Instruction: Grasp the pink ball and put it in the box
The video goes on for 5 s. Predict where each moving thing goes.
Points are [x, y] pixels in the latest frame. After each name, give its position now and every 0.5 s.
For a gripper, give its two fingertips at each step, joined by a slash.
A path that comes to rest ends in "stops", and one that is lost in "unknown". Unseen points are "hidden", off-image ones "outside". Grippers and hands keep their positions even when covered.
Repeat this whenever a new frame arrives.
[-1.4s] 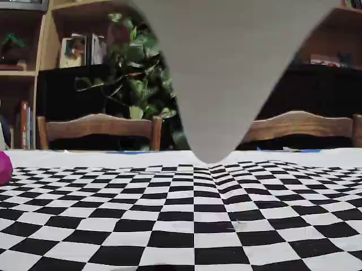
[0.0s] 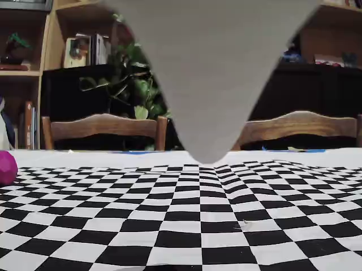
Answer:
white robot gripper: [205, 159]/[208, 162] [205, 159]/[208, 162] [205, 159]/[208, 162] [205, 158]/[208, 161] [205, 152]/[208, 154] [204, 145]/[207, 148] outside outside outside outside outside

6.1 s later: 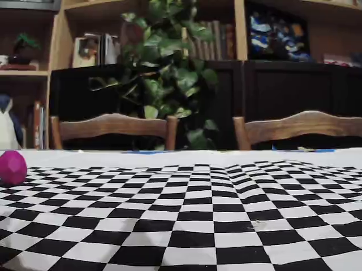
pink faceted ball: [11, 168] [54, 167] [90, 167] [113, 167] [136, 167] [155, 166] [169, 166] [161, 166] [159, 166] stops
white robot gripper: outside outside outside outside outside outside [80, 29]/[222, 34] [83, 37]/[221, 43] [88, 44]/[220, 50] [93, 50]/[219, 56] [98, 64]/[217, 70]

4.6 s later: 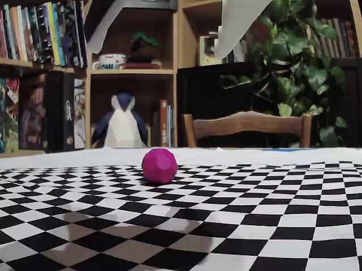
pink faceted ball: [159, 166] [156, 165] [156, 165] [156, 165] [158, 165] [166, 165] [174, 165] stops
white robot gripper: [94, 51]/[218, 58] [99, 67]/[217, 73] [105, 81]/[216, 88] [111, 95]/[215, 102] [116, 109]/[214, 116] [121, 120]/[213, 126] [126, 130]/[212, 137] [128, 136]/[211, 142] [130, 141]/[210, 147] [132, 145]/[210, 151] [134, 147]/[209, 152]

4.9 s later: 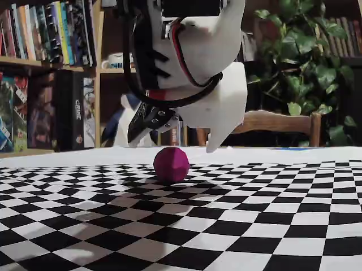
pink faceted ball: [171, 165] [171, 165] [171, 165] [171, 165] [171, 165] [172, 165] [175, 165] [178, 165] [179, 165] [179, 165] [183, 164]
white robot gripper: [134, 146]/[209, 152] [134, 149]/[209, 155] [135, 152]/[209, 158] [135, 156]/[209, 160] [136, 159]/[209, 163] [136, 161]/[209, 165] [136, 163]/[209, 167] [136, 164]/[209, 169] [136, 163]/[209, 167] [137, 159]/[209, 164] [150, 161]/[209, 164]

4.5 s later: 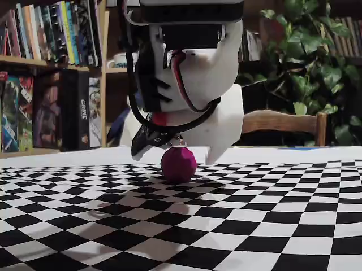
pink faceted ball: [179, 165] [183, 164] [188, 164] [191, 156] [190, 137] [190, 117] [190, 95] [189, 70] [189, 46] [189, 38] [188, 33]
white robot gripper: [137, 159]/[209, 164] [150, 161]/[209, 164] [163, 163]/[209, 165] [170, 157]/[209, 158] [169, 139]/[210, 139] [168, 121]/[211, 121] [167, 100]/[211, 100] [165, 77]/[212, 77] [164, 55]/[215, 55] [162, 47]/[214, 47] [160, 44]/[214, 44]

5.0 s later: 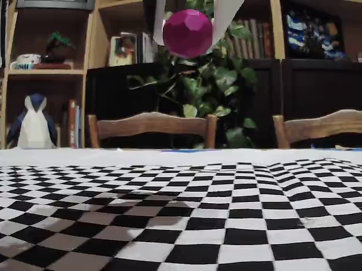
pink faceted ball: [188, 33] [188, 24] [188, 15] [189, 16] [189, 18] [189, 18] [189, 19] [189, 18] [188, 17] [188, 13] [188, 21]
white robot gripper: [160, 44]/[214, 44] [161, 35]/[214, 35] [161, 27]/[214, 25] [161, 28]/[215, 27] [161, 29]/[215, 28] [161, 30]/[215, 29] [161, 30]/[215, 29] [161, 30]/[215, 28] [161, 29]/[215, 27] [161, 25]/[215, 24] [160, 32]/[215, 31]

